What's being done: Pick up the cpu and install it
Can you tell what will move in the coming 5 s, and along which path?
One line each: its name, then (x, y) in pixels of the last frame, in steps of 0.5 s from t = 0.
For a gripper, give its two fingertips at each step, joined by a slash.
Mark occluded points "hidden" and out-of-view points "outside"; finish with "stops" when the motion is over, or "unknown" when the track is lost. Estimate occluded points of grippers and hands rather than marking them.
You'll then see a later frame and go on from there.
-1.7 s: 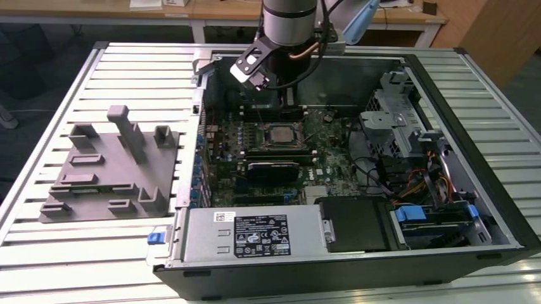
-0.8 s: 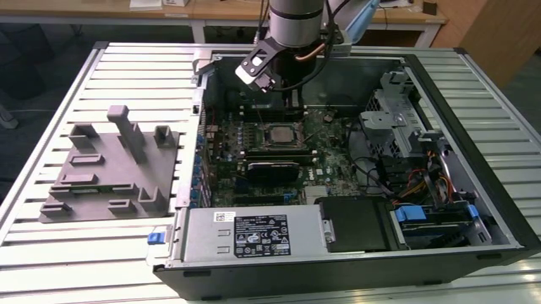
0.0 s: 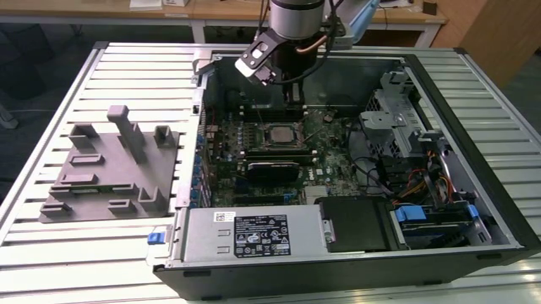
gripper: (289, 119)/(289, 118) (289, 120)/(289, 119) (290, 121)/(290, 121) (293, 121)/(293, 121) (293, 121)/(293, 121) (294, 121)/(294, 121) (295, 121)/(295, 121) (295, 120)/(295, 120) stops

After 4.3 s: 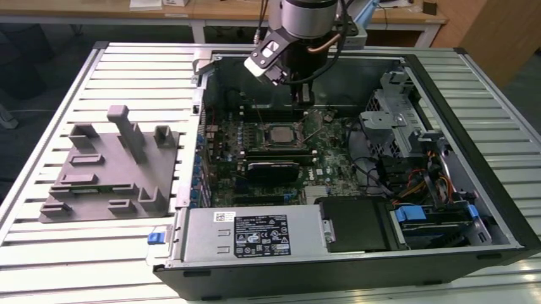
gripper: (296, 119)/(296, 119) (299, 119)/(299, 119) (301, 119)/(301, 119) (303, 119)/(303, 119) (305, 119)/(305, 119) (307, 118)/(307, 117) (310, 118)/(310, 117) (313, 117)/(313, 117) stops

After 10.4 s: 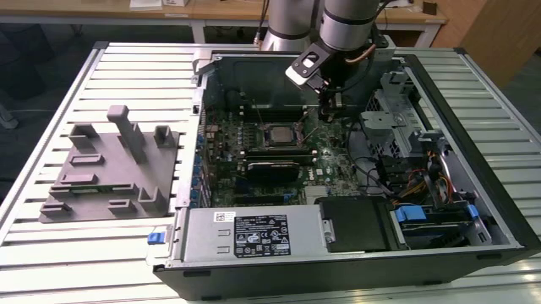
metal CPU socket lever: (311, 133) (310, 133) (310, 132) (309, 132) (308, 131) (307, 131) (306, 130) (304, 130) (303, 130) stops
gripper: (321, 122)/(321, 122) (320, 122)/(320, 122) (320, 122)/(320, 122) (319, 122)/(319, 122) (317, 122)/(317, 122) (315, 122)/(315, 122) (313, 122)/(313, 122) (311, 123)/(311, 122) (309, 123)/(309, 123) (307, 123)/(307, 123) (303, 123)/(303, 123)

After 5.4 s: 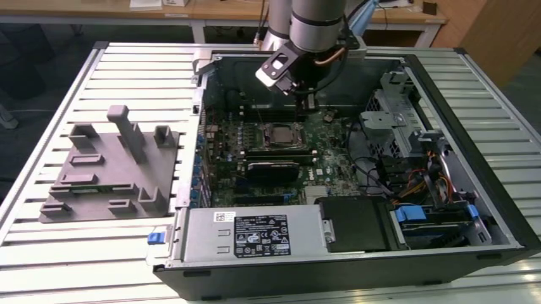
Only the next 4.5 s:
metal CPU socket lever: (298, 129) (295, 130) (292, 131) (291, 132) (291, 133) (290, 133) (289, 134) (287, 135) stops
gripper: (299, 124)/(299, 123) (291, 125)/(291, 124) (287, 127)/(287, 126) (285, 129)/(285, 128) (284, 129)/(284, 129) (283, 130)/(283, 129) (281, 130)/(281, 130) (277, 132)/(277, 132) (274, 133)/(274, 133) (273, 135)/(273, 134)

